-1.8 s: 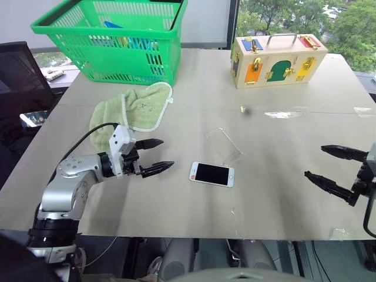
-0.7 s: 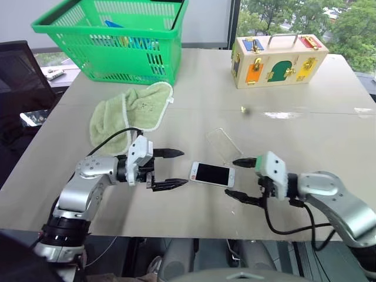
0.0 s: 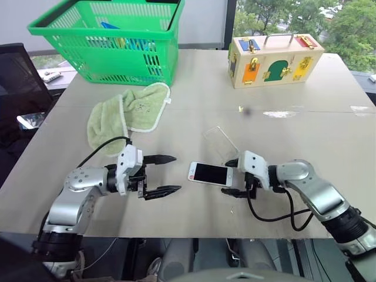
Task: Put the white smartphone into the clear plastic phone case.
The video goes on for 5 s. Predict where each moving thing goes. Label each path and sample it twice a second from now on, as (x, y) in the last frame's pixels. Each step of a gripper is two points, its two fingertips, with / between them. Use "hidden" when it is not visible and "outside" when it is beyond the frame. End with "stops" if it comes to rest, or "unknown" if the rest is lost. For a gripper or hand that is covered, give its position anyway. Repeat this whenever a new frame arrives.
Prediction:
white smartphone: (211, 175) (211, 175) (220, 177) (268, 184) (299, 180) (304, 179) stops
clear plastic phone case: (222, 146) (222, 146) (228, 147) (231, 147) stops
left gripper: (177, 159)/(182, 187) (176, 159)/(180, 187) (175, 162)/(180, 190) (178, 158)/(184, 187) (199, 149)/(203, 175) (221, 140)/(219, 163) (223, 142)/(220, 160) (220, 147)/(218, 158) (220, 141)/(220, 154) (225, 144)/(224, 153) (230, 146)/(229, 152)
right gripper: (224, 164)/(221, 190) (226, 168)/(222, 192) (235, 170)/(232, 192) (284, 177)/(282, 200) (308, 166)/(303, 191) (294, 158)/(279, 188) (287, 156)/(269, 187) (283, 157)/(265, 187) (281, 152)/(264, 180) (307, 146)/(288, 173) (333, 140)/(313, 166)

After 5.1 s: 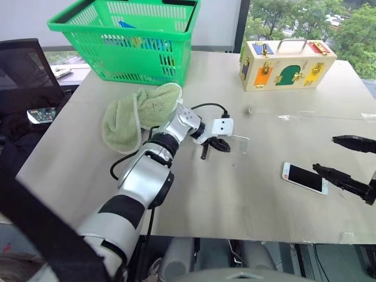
white smartphone: (305, 179) (305, 179) (305, 179) (305, 179) (305, 179) (305, 179) (302, 176) (302, 176) (300, 174) (299, 173) (251, 152)
clear plastic phone case: (229, 143) (227, 144) (227, 143) (225, 145) (227, 156) (231, 161) (229, 160) stops
left gripper: (230, 149)/(230, 152) (223, 159)/(223, 161) (224, 154)/(225, 158) (227, 150)/(227, 155) (229, 164)/(229, 166) (237, 163)/(238, 175) (214, 151)/(220, 176) (214, 162)/(219, 190) (212, 159)/(218, 188) (210, 156)/(216, 185) (202, 153)/(210, 179)
right gripper: (332, 139)/(313, 166) (299, 149)/(282, 179) (287, 154)/(272, 184) (290, 156)/(275, 185) (292, 158)/(277, 187) (293, 160)/(277, 189) (301, 155)/(287, 179) (315, 167)/(305, 190) (309, 166)/(301, 187) (303, 164)/(297, 183) (254, 142)/(249, 163)

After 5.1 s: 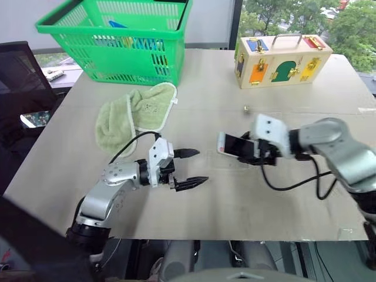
white smartphone: (239, 147) (227, 150) (233, 156) (239, 160) stops
left gripper: (200, 152)/(209, 177) (192, 154)/(201, 180) (182, 157)/(190, 183) (182, 157)/(190, 183) (181, 158)/(190, 183) (183, 158)/(192, 183) (184, 158)/(194, 183) (186, 155)/(195, 180) (188, 155)/(196, 181) (188, 156)/(197, 182) (189, 155)/(199, 179)
right gripper: (242, 137)/(237, 159) (230, 143)/(227, 162) (236, 147)/(234, 166) (242, 152)/(240, 170) (240, 149)/(239, 168) (241, 148)/(239, 168) (241, 146)/(239, 169) (237, 149)/(237, 156) (228, 154)/(228, 157) (220, 161)/(219, 164) (217, 136)/(217, 138)

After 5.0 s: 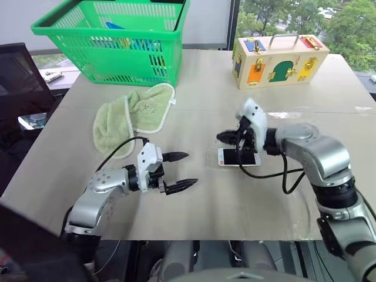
left gripper: (189, 155)/(199, 179) (190, 155)/(200, 180) (189, 157)/(199, 182) (190, 155)/(200, 180) (190, 156)/(199, 182) (190, 156)/(198, 176) (190, 159)/(195, 172) (189, 163)/(191, 168) (189, 164)/(190, 166) (190, 163)/(191, 165) (192, 162)/(192, 164)
right gripper: (217, 136)/(217, 138) (234, 138)/(234, 140) (236, 145)/(236, 147) (220, 153)/(220, 156) (220, 157)/(220, 160) (219, 157)/(219, 160) (217, 157)/(217, 160) (216, 157)/(216, 160) (215, 156)/(215, 159) (216, 154)/(216, 157) (221, 153)/(221, 156)

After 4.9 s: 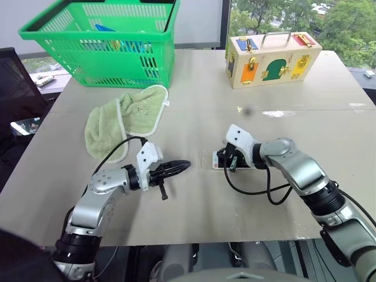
white smartphone: (233, 160) (238, 159) (242, 158) (242, 159) (243, 160) (238, 159) (229, 158) stops
clear plastic phone case: (222, 160) (227, 159) (232, 157) (232, 158) (232, 159) (230, 159) (228, 158) stops
left gripper: (190, 162)/(191, 164) (197, 161)/(198, 163) (204, 159)/(205, 162) (207, 158)/(208, 161) (208, 157)/(209, 159) (208, 157)/(209, 159) (206, 157)/(207, 159) (205, 158)/(205, 160) (203, 159)/(204, 161) (203, 159)/(204, 161) (209, 157)/(209, 160)
right gripper: (217, 153)/(217, 156) (236, 155)/(236, 158) (256, 158)/(256, 161) (249, 158)/(249, 161) (267, 159)/(267, 162) (261, 162)/(261, 165) (249, 160)/(249, 163) (251, 162)/(251, 165) (249, 164)/(249, 167) (246, 160)/(246, 162) (248, 150)/(248, 153)

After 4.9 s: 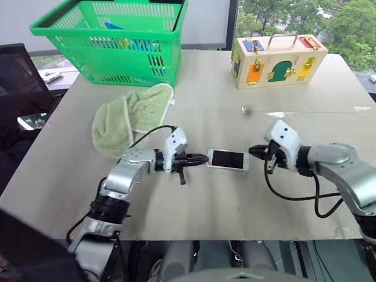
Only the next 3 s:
left gripper: (208, 157)/(209, 160) (212, 159)/(212, 162) (216, 161)/(216, 163) stops
right gripper: (248, 149)/(248, 152) (245, 153)/(245, 156) (241, 156)/(241, 159) (237, 165)/(237, 168) (237, 166)/(237, 169) (231, 164)/(231, 167) (227, 163)/(227, 166)

